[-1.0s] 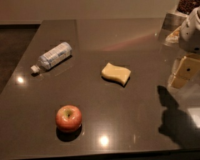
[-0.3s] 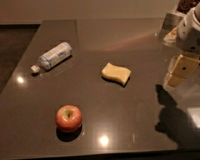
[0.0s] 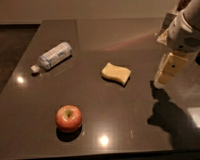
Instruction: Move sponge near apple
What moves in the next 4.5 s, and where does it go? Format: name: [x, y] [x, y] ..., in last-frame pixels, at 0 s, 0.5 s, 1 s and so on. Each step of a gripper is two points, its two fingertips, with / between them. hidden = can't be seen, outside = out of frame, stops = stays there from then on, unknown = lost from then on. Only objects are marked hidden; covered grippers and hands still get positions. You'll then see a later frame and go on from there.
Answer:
yellow sponge: [116, 74] [116, 74] [116, 74] [116, 74] [115, 74] [114, 76] [113, 82] [108, 90] [101, 99] [96, 102]
robot gripper: [158, 86]/[155, 43] [145, 84]/[146, 49] [134, 85]/[138, 55] [124, 87]/[129, 62] [119, 86]/[124, 68] [118, 84]/[122, 71] [118, 90]/[120, 77] [114, 97]/[116, 85] [107, 107]/[108, 94] [103, 110]/[104, 96]

